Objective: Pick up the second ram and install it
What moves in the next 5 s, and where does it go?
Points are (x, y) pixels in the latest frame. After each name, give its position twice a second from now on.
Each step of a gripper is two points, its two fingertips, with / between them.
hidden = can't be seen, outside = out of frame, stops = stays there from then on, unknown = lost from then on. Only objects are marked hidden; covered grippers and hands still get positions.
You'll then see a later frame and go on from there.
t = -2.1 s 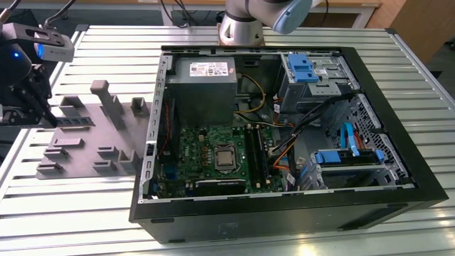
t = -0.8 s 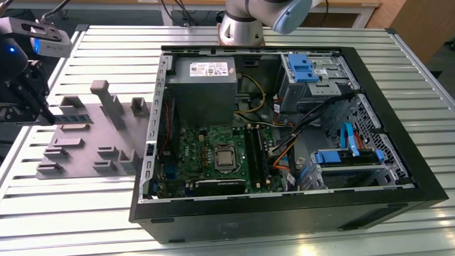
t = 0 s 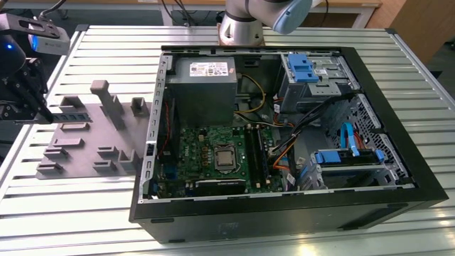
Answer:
blue RAM stick: (51, 119) (50, 117) (49, 116) (49, 115) (48, 114) (47, 113) (46, 113) (45, 112) (45, 111) stops
gripper: (47, 121)/(46, 123) (46, 121)/(46, 122) (46, 120)/(45, 122) (45, 119)/(44, 121) (44, 118)/(43, 120) (43, 117)/(42, 119) (43, 116)/(42, 118) (42, 116)/(41, 118) (41, 115)/(40, 117) stops

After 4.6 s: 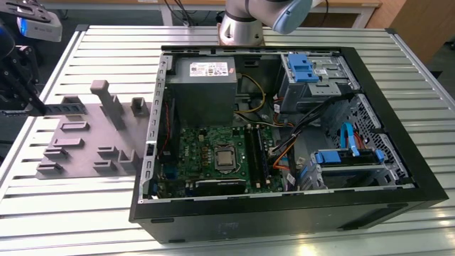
blue RAM stick: (43, 110) (42, 109) (41, 108) (39, 106) (38, 105) (37, 103) (35, 102) (34, 101) (32, 99) (30, 98) (29, 96)
gripper: (40, 113)/(39, 115) (39, 112)/(38, 114) (38, 111)/(37, 113) (36, 110)/(35, 112) (35, 108)/(34, 110) (34, 107)/(33, 109) (32, 106)/(31, 108) (31, 104)/(30, 106) (30, 103)/(29, 105) (28, 102)/(27, 103) (27, 100)/(26, 102)

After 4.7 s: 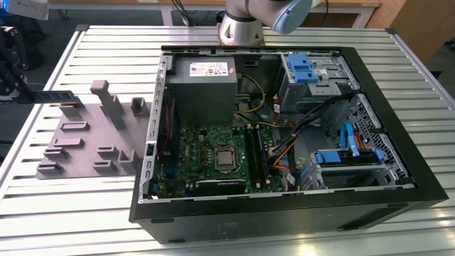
blue RAM stick: (30, 97) (28, 96) (27, 94) (25, 92) (24, 91) (22, 89) (21, 87) (20, 86) (18, 84) (16, 82) (15, 81)
gripper: (28, 101)/(27, 103) (26, 100)/(25, 101) (25, 98)/(24, 100) (24, 96)/(22, 98) (22, 95)/(21, 97) (21, 93)/(19, 95) (19, 92)/(18, 94) (18, 90)/(16, 92) (16, 89)/(15, 91) (15, 87)/(13, 89) (13, 86)/(12, 88)

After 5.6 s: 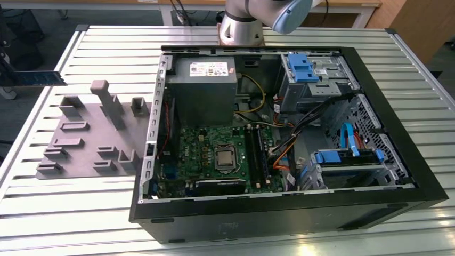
blue RAM stick: (13, 79) (11, 77) (10, 75) (8, 73) (6, 71) (4, 70) (3, 68) (1, 66) (0, 64) (0, 62) (0, 60)
gripper: (11, 84)/(10, 86) (10, 82)/(8, 84) (8, 80)/(7, 82) (6, 79)/(5, 81) (5, 77)/(3, 79) (3, 75)/(2, 77) (1, 73)/outside outside outside outside outside

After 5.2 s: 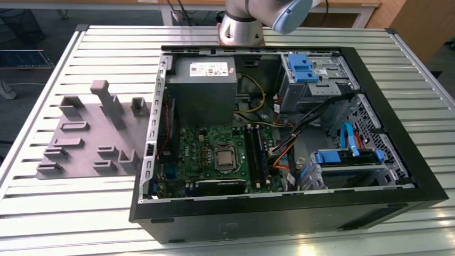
blue RAM stick: (0, 59) (0, 57) (0, 57) (0, 56) (6, 56) (11, 56) (17, 56) (23, 56) (30, 56) (37, 56) (42, 56)
gripper: outside outside outside outside outside (8, 62)/(7, 64) (16, 61)/(15, 63) (22, 61)/(21, 63) (29, 61)/(27, 63) (35, 61)/(34, 63) (41, 61)/(40, 63)

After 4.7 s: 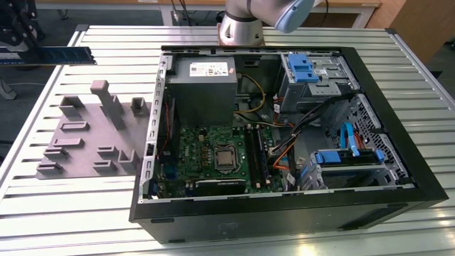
blue RAM stick: (39, 56) (45, 56) (50, 56) (55, 56) (59, 56) (64, 56) (69, 56) (74, 56) (79, 56) (84, 55) (87, 55)
gripper: (37, 61)/(36, 63) (43, 61)/(42, 63) (48, 61)/(47, 63) (52, 61)/(51, 63) (57, 61)/(56, 63) (61, 61)/(60, 63) (66, 61)/(65, 63) (71, 61)/(70, 63) (76, 61)/(75, 63) (81, 61)/(80, 63) (85, 61)/(84, 63)

